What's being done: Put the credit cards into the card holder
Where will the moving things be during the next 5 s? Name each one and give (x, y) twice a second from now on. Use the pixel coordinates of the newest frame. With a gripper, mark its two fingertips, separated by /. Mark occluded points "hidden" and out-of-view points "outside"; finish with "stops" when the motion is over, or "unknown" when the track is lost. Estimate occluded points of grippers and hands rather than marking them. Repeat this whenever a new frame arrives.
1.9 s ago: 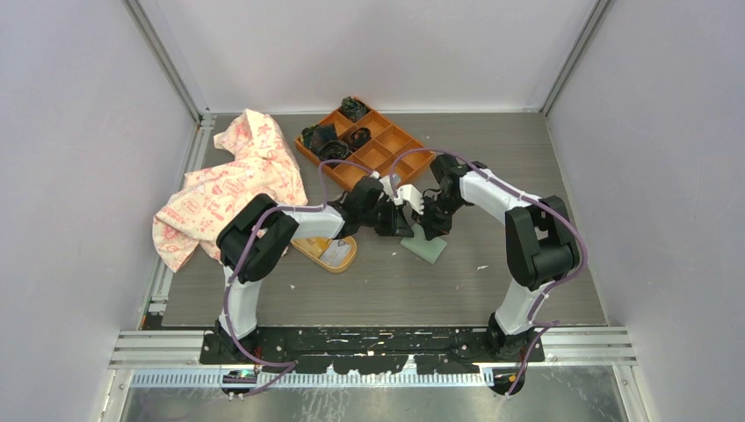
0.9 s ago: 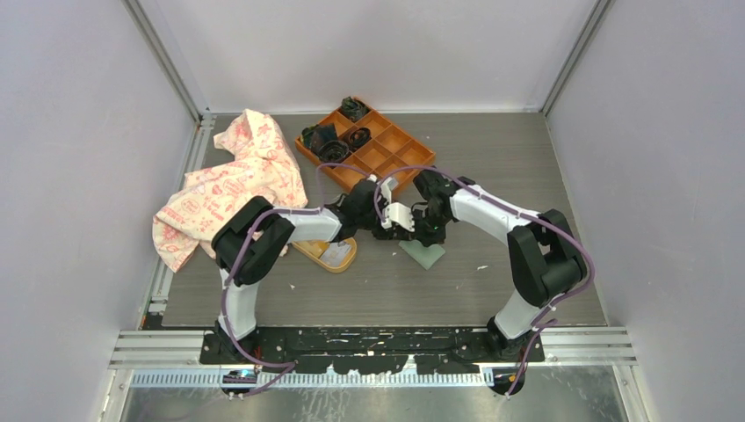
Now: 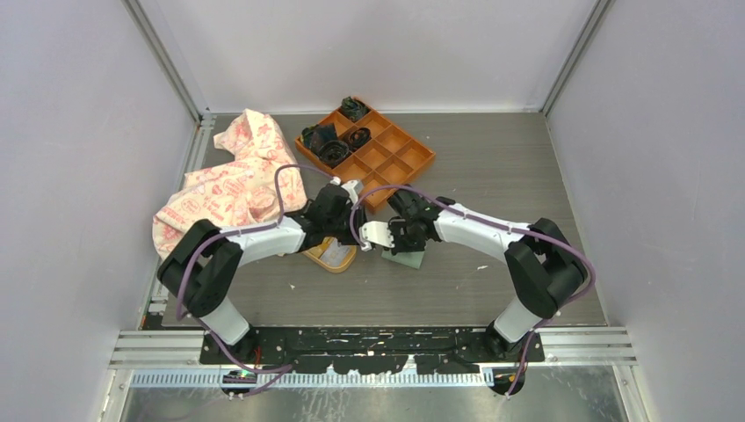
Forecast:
robot's left gripper: (371, 239)/(375, 239) (365, 229)/(368, 229) (345, 225)/(350, 226) (328, 226)/(333, 226) (325, 241)/(329, 241) (343, 241)/(351, 240) (387, 241)/(388, 241) stops
robot's right gripper: (408, 248)/(408, 248) (410, 248)/(410, 248) (410, 248)/(410, 248) (409, 248)/(409, 248) (419, 245)/(418, 236) (412, 237)/(413, 220) (408, 237)/(411, 224) (403, 234)/(406, 227) stops

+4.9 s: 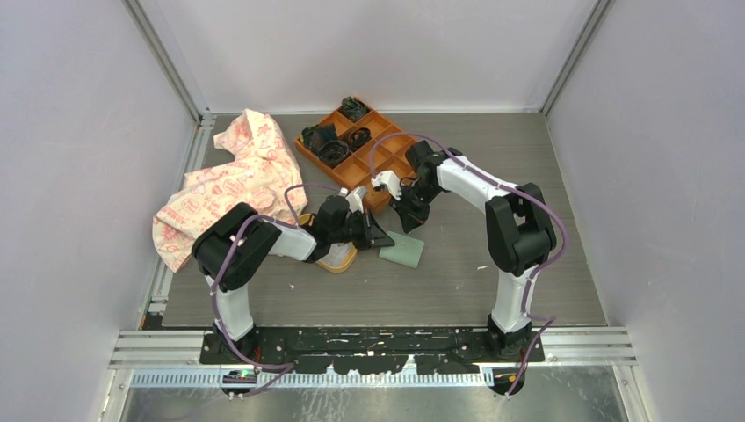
robot's left gripper: (393, 242)/(393, 242) (393, 242)/(393, 242) (393, 242)/(394, 242) (391, 247)/(392, 247) (392, 254)/(392, 254) (392, 254)/(393, 254) (392, 255)/(393, 255) (392, 256)/(393, 256) (392, 256)/(393, 256) (392, 258)/(392, 258) (387, 260)/(388, 260)
robot's right gripper: (405, 231)/(405, 231) (405, 238)/(405, 238) (402, 247)/(402, 247) (402, 244)/(402, 244) (402, 245)/(402, 245) (400, 250)/(400, 250) (400, 251)/(400, 251) (400, 253)/(400, 253) (401, 256)/(401, 256) (401, 257)/(401, 257) (402, 260)/(406, 246)

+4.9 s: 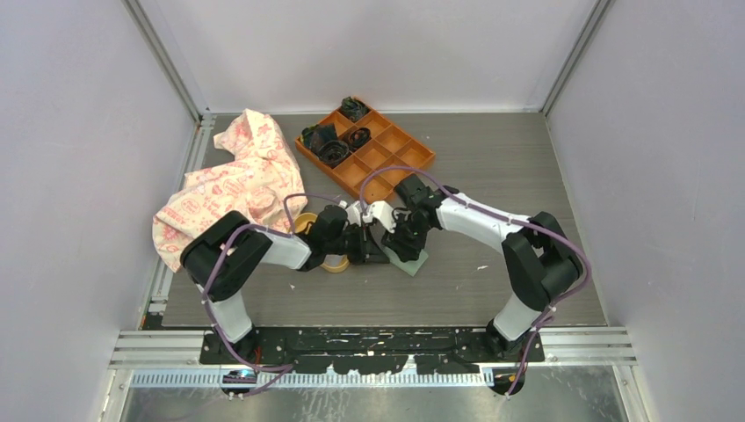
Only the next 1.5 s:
robot's left gripper: (387, 260)/(388, 259) (385, 248)/(386, 248) (314, 196)/(340, 203) unknown
robot's right gripper: (402, 260)/(405, 247) (413, 231)/(423, 210) (456, 161)/(491, 151) unknown

